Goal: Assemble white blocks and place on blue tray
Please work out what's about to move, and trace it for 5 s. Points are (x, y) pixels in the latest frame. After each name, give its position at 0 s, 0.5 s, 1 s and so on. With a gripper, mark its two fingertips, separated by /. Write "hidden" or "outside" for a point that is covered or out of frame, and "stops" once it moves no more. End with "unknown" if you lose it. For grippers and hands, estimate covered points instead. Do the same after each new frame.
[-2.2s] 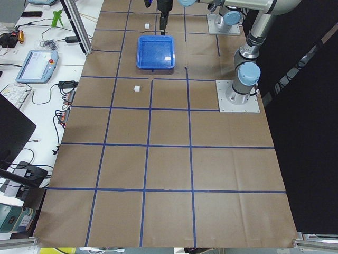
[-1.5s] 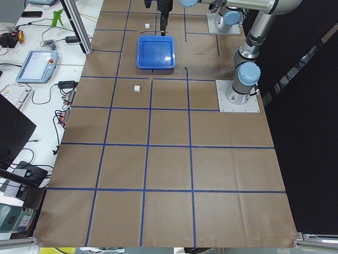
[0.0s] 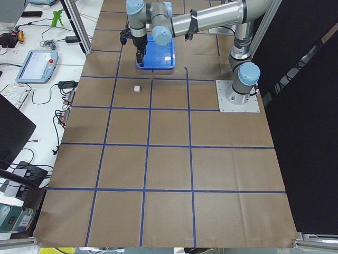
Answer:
small white block: (137, 88) (137, 88) (137, 88) (136, 87) (136, 85) (138, 78) (144, 66) (150, 54) (155, 51) stops
robot's left gripper: (141, 67)/(144, 56) (132, 81)/(134, 71) (136, 89)/(138, 79) (137, 91)/(138, 82) (136, 88)/(137, 84) (136, 81)/(138, 77) (141, 63)/(145, 61) (148, 54)/(152, 53) (154, 52)/(159, 51) (156, 52)/(161, 52) (157, 53)/(161, 53)
robot's right gripper: outside outside outside outside (152, 11)/(141, 11) (154, 21)/(144, 21) (154, 24)/(144, 24) (154, 25)/(143, 25) (153, 26)/(144, 26) (152, 26)/(145, 26) (150, 26)/(146, 26)

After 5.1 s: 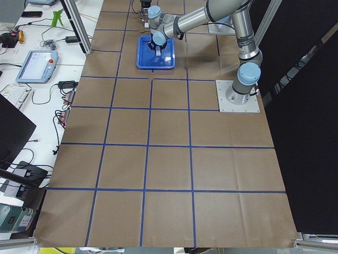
small white block: (147, 25) (147, 20) (150, 21) (152, 30) (154, 39) (156, 45) (157, 48) stops
robot's left gripper: (157, 53)/(161, 53) (152, 47)/(164, 46) (157, 33)/(170, 31) (161, 30)/(173, 24) (159, 33)/(164, 24) (158, 35)/(161, 25) stops
robot's right gripper: (150, 25)/(146, 25) (149, 19)/(145, 18) (154, 21)/(149, 21) (155, 31)/(151, 31) (158, 41)/(153, 40) (160, 46)/(155, 46) (161, 48)/(157, 48) stops

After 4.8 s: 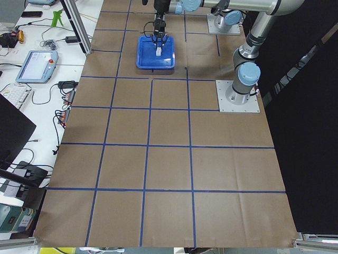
robot's left gripper: (156, 35)/(159, 25) (156, 34)/(159, 25) (162, 33)/(164, 22) stops
robot's right gripper: (162, 50)/(158, 50) (162, 50)/(157, 50) (161, 50)/(157, 50) (162, 50)/(157, 50) (163, 50)/(156, 50) (163, 50)/(155, 49) (162, 45)/(151, 44) (161, 34)/(150, 31) (158, 20)/(151, 16) (160, 6)/(157, 0) outside

